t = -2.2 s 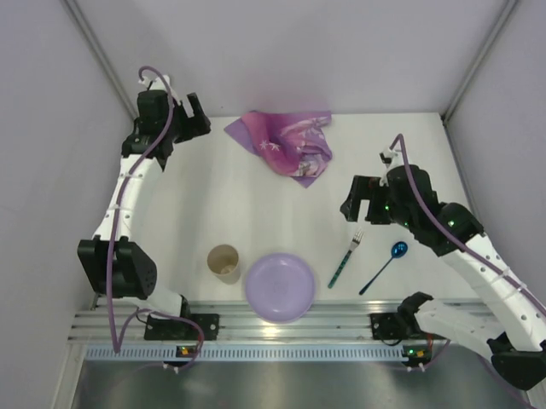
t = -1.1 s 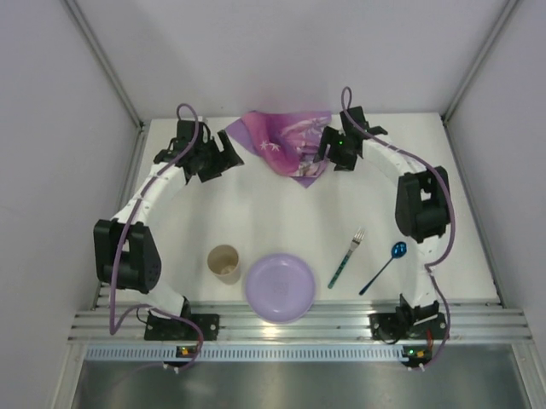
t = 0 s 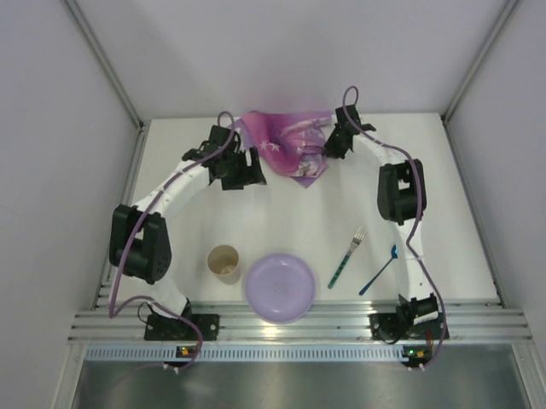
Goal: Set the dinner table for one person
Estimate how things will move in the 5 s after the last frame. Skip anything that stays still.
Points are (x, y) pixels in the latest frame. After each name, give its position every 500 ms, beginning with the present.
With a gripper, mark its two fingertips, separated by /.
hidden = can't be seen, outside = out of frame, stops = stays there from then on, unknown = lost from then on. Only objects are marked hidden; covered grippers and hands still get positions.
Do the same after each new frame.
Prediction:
pink and purple placemat: (285, 142) (299, 146) (299, 150) (291, 151) (291, 152) (296, 156) (288, 168) (285, 176) (283, 183) stops
robot's left gripper: (244, 187)/(265, 183) (284, 200)/(305, 199) (304, 193)/(323, 190) (308, 198)/(320, 197) (308, 198)/(308, 198) (232, 202)/(232, 202) (199, 206)/(199, 206) (190, 207)/(190, 207) (190, 220)/(211, 214) (193, 223)/(212, 218) (195, 224)/(213, 220)
robot's right gripper: (324, 154)/(325, 155) (344, 160)/(344, 160) (335, 172)/(336, 172) (317, 176)/(317, 176) (319, 176)/(319, 177) (357, 179)/(357, 179) (364, 189)/(364, 189) (366, 201)/(382, 216) (338, 219)/(357, 227) (344, 223)/(364, 230) (345, 234)/(357, 238)

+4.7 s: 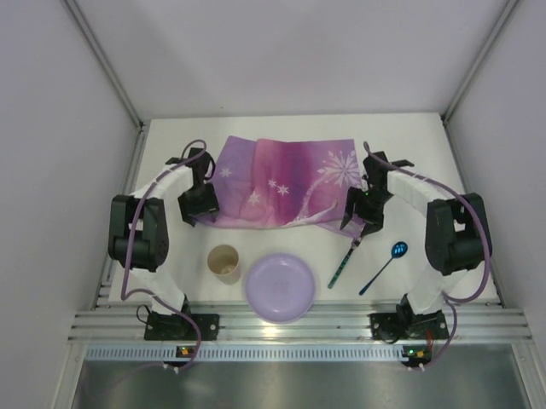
pink and purple placemat: (283, 184) (283, 184) (283, 184) (284, 183) (291, 191) (297, 195) (298, 195) (298, 195) (291, 183) (284, 178) (283, 178)
robot's left gripper: (195, 225)/(213, 220) (195, 223)/(213, 219) (196, 223)/(213, 219) (196, 221)/(213, 218) (188, 196)/(204, 191) (198, 190)/(214, 184) (215, 179)/(229, 174) (229, 177)/(229, 177) (212, 170)/(212, 170) (203, 165)/(208, 162) (197, 162)/(213, 154)
robot's right gripper: (342, 228)/(360, 235) (345, 234)/(358, 238) (353, 233)/(354, 234) (358, 226)/(359, 226) (384, 217)/(384, 217) (373, 197)/(395, 205) (363, 161)/(386, 169) (372, 180)/(378, 182) (367, 164)/(367, 164) (358, 162)/(363, 165) (361, 168)/(382, 178)

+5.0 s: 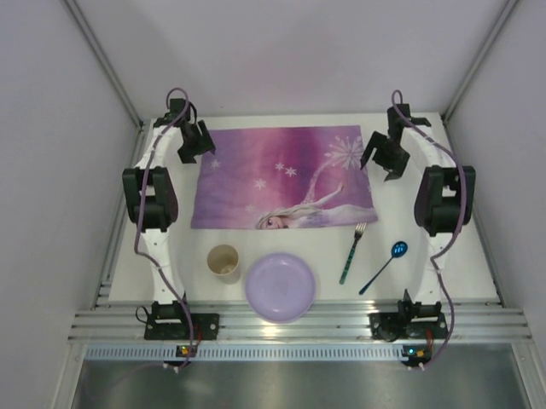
green-handled fork: (352, 253) (352, 253) (352, 254) (352, 256) (352, 256) (353, 258) (368, 265) (361, 228) (339, 192) (341, 190) (342, 187)
robot's left gripper: (196, 162)/(213, 154) (189, 180)/(208, 170) (186, 195)/(205, 187) (186, 197)/(205, 189) (188, 197)/(206, 189) (188, 198)/(206, 190) (218, 190)/(238, 188) (264, 181)/(284, 183) (310, 202)/(331, 212) (316, 208)/(334, 220) (327, 208)/(335, 215)
robot's right gripper: (362, 169)/(384, 180) (340, 229)/(367, 237) (337, 241)/(354, 245) (340, 240)/(358, 245) (345, 246)/(361, 250) (354, 253)/(356, 253) (368, 259)/(370, 259) (363, 220)/(366, 220) (340, 185)/(342, 186) (335, 188)/(338, 189) (334, 193)/(336, 194)

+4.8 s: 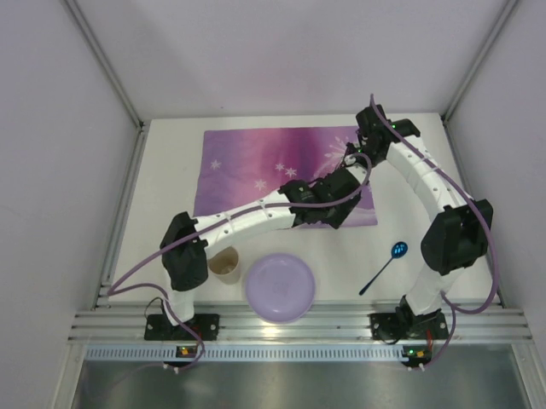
green-handled fork: (343, 187) (341, 185) (340, 184) hidden (226, 156) (225, 164) (225, 173) stops
robot's left gripper: (325, 206)/(339, 217) (323, 206)/(327, 210) (319, 205)/(321, 207) (296, 195)/(298, 198) (221, 159)/(224, 159) (225, 180)/(227, 180) (225, 185)/(227, 185) (221, 187)/(230, 186) (219, 177)/(227, 177) stops
robot's right gripper: (333, 188)/(335, 190) (334, 193)/(336, 194) (323, 187)/(341, 198) (350, 145)/(375, 163) (363, 177)/(388, 196) (362, 176)/(387, 193) (360, 179)/(386, 195) (360, 200)/(386, 217) (372, 231)/(399, 248) (381, 253)/(403, 269) (391, 262)/(395, 265)

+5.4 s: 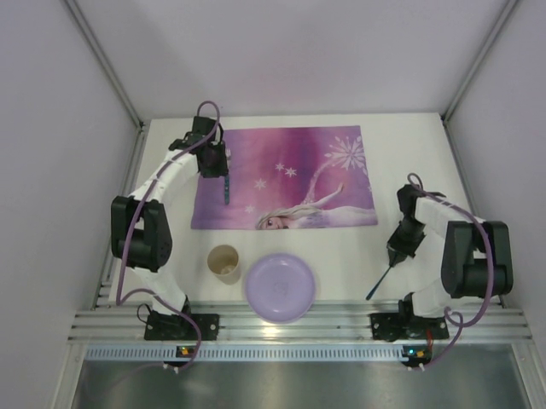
blue spoon: (388, 269) (375, 179) (340, 182) (339, 180) (337, 178) stops
beige cup: (224, 264) (224, 264) (224, 264) (224, 264) (224, 264) (224, 264) (225, 263) (242, 233) (259, 202) (282, 186) (283, 186)
robot's left gripper: (219, 176)/(226, 175) (218, 173)/(226, 172) (211, 171)/(218, 170) (209, 183)/(217, 181) (210, 216)/(221, 214) (204, 248)/(216, 246) (205, 263)/(213, 261) (208, 237)/(208, 237) (242, 199)/(242, 199) (266, 184)/(266, 184) (269, 184)/(269, 184)
robot's right gripper: (394, 264)/(395, 264) (383, 172)/(384, 172) (342, 176)/(342, 176) (325, 170)/(349, 171) (333, 176)/(362, 178) (335, 187)/(364, 190) (338, 202)/(367, 204) (339, 197)/(368, 200) (282, 159)/(304, 159) (283, 191)/(305, 191) (295, 184)/(298, 184)

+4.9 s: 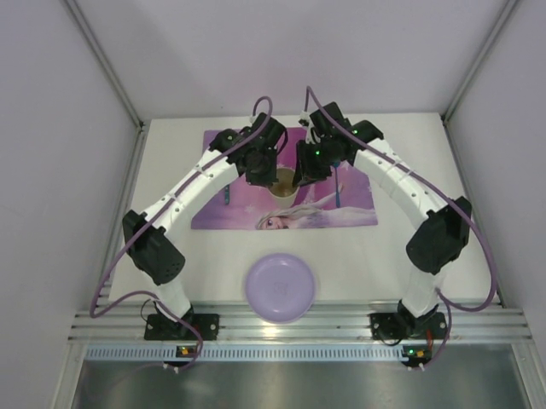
beige cup: (283, 187) (300, 160) (319, 134) stops
lilac plate: (280, 287) (280, 287) (280, 287) (280, 287) (280, 287) (280, 287) (281, 287) (289, 276) (299, 224) (291, 202) (282, 179)
robot's left gripper: (268, 185)/(269, 185) (253, 178)/(279, 177) (214, 195)/(240, 193) (226, 198)/(250, 197) (234, 197)/(257, 197) (239, 225)/(259, 228) (255, 249)/(270, 252) (270, 261)/(270, 261) (273, 191)/(273, 191) (255, 180)/(255, 180) (237, 173)/(254, 171)
robot's right gripper: (294, 185)/(299, 185) (311, 164)/(311, 164) (331, 137)/(332, 137) (332, 140)/(335, 141) (319, 125)/(344, 135) (320, 107)/(346, 118) (360, 129)/(389, 143) (370, 145)/(400, 159) (384, 148)/(414, 164) (392, 159)/(422, 175) (388, 163)/(417, 179)

